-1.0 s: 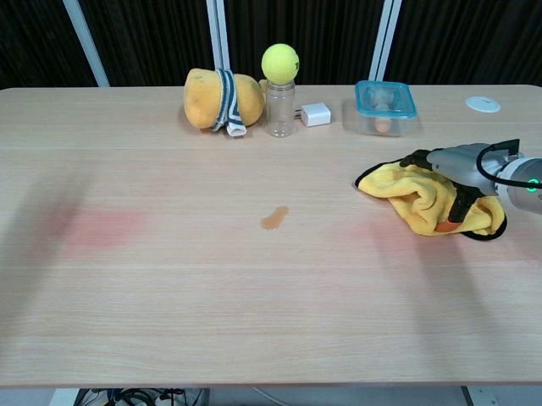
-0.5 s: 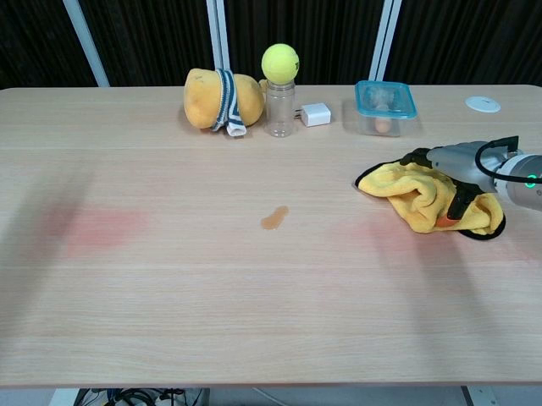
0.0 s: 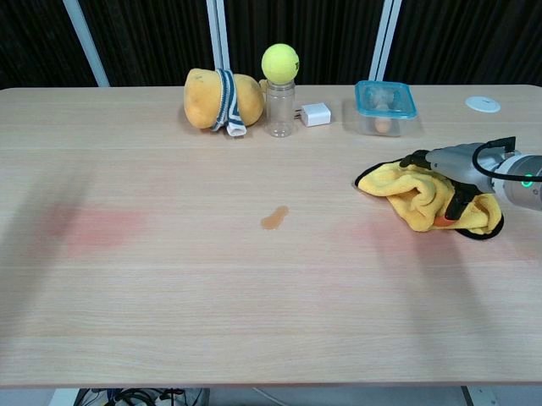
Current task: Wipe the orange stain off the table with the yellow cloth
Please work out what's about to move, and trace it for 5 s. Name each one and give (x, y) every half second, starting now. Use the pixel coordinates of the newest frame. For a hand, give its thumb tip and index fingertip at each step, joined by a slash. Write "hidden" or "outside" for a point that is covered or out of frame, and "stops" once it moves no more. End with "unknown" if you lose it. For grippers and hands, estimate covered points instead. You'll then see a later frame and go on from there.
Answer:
yellow cloth with black trim: (430, 197) (429, 190) (397, 178) (312, 204) (277, 216) (291, 213) (319, 200) (288, 222) (263, 240) (316, 210) (390, 176)
five-fingered robot hand: (435, 222)/(400, 164) (426, 191)/(410, 167) (397, 173)/(386, 150) (312, 200)/(300, 175) (277, 213)/(264, 186) (293, 209)/(281, 184) (319, 195)/(309, 172) (286, 219)/(273, 193) (265, 235)/(251, 208) (320, 205)/(305, 181) (392, 170)/(379, 146)

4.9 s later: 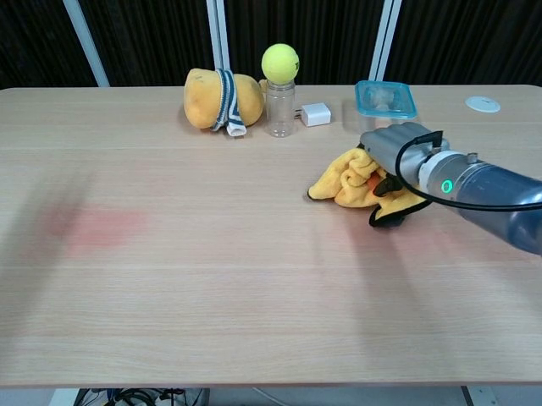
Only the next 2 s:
yellow cloth with black trim: (370, 184) (471, 145) (467, 194) stops
five-fingered robot hand: (371, 178)/(357, 156) (476, 140)/(467, 108) (495, 178)/(467, 101) outside outside

